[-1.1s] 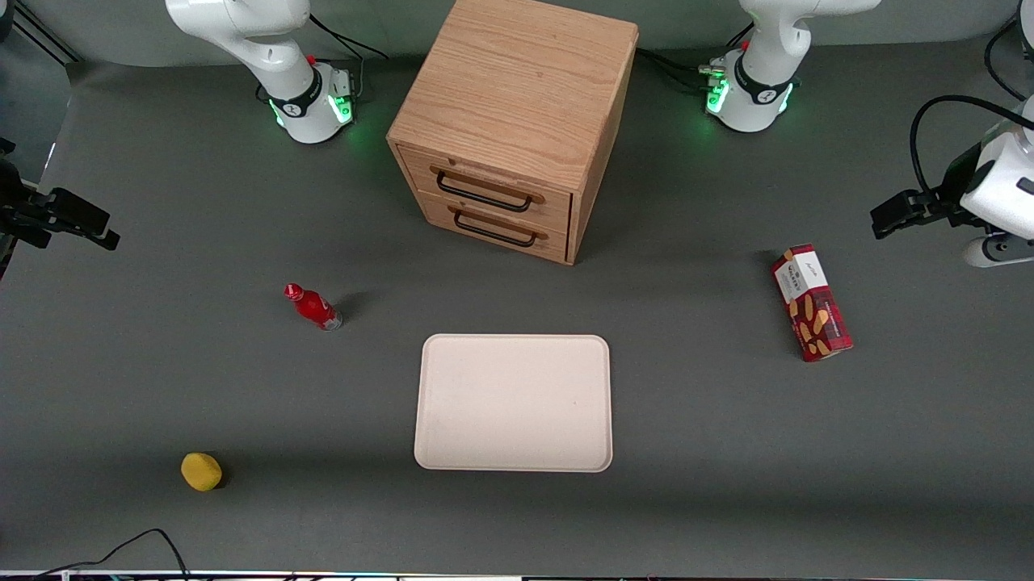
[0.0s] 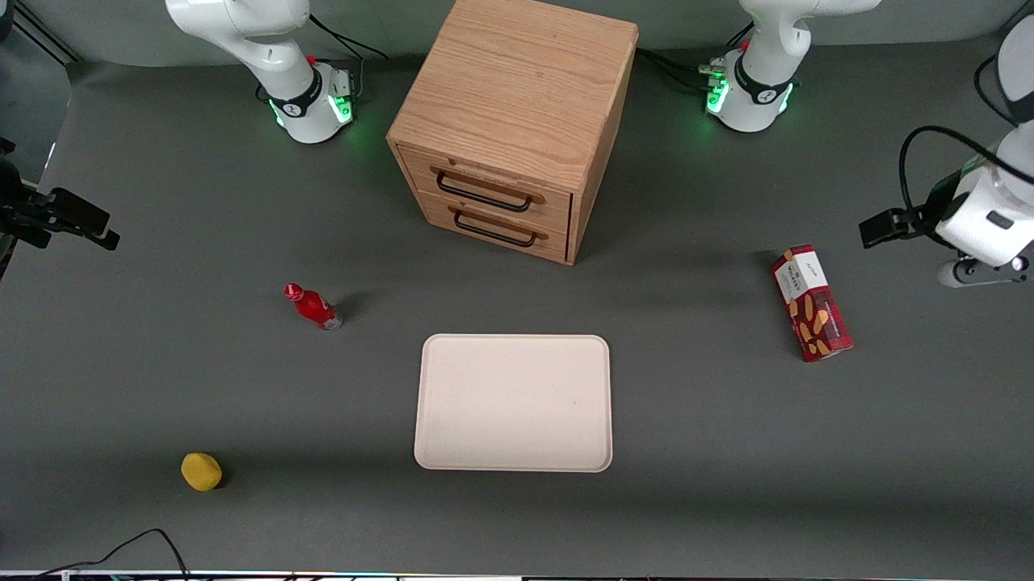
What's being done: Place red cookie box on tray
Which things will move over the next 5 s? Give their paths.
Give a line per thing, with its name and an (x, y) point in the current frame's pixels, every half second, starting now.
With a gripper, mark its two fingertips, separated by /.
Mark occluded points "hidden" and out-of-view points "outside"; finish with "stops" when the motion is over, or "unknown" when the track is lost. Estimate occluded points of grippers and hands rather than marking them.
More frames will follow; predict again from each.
red cookie box: (813, 302) (813, 302) (813, 302) (813, 302) (813, 302) (813, 301) (820, 281) (842, 233) (801, 212) (708, 248) (651, 301)
gripper: (867, 243)/(932, 235) (857, 287)/(913, 277) (851, 325)/(900, 314) (820, 335)/(862, 323) (809, 329)/(849, 317) (814, 326)/(830, 322) (816, 312)/(830, 308) (850, 259)/(864, 256) (824, 234)/(839, 230) (681, 292)/(695, 287) (593, 352)/(606, 346)

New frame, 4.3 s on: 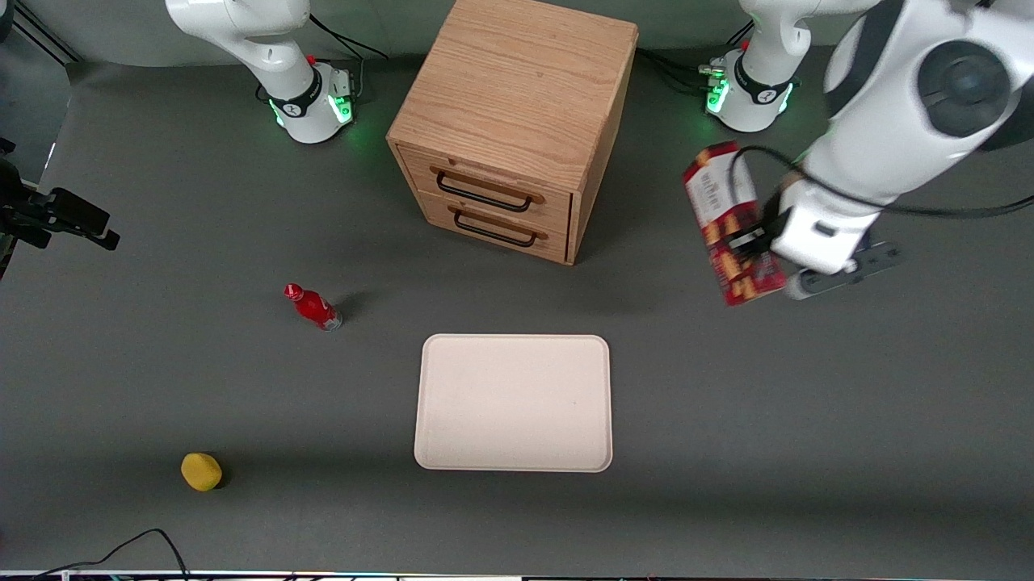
red cookie box: (734, 224) (677, 277) (620, 330) (577, 372) (578, 383) (578, 392) stops
gripper: (741, 257)/(755, 252) (627, 325)/(641, 320) (577, 374)/(589, 368) (576, 393)/(587, 388) (577, 399)/(589, 395) (580, 417)/(591, 412) (568, 424)/(603, 411) (569, 418)/(614, 401) (629, 374)/(685, 365) (763, 298)/(828, 295) (884, 258)/(951, 258)

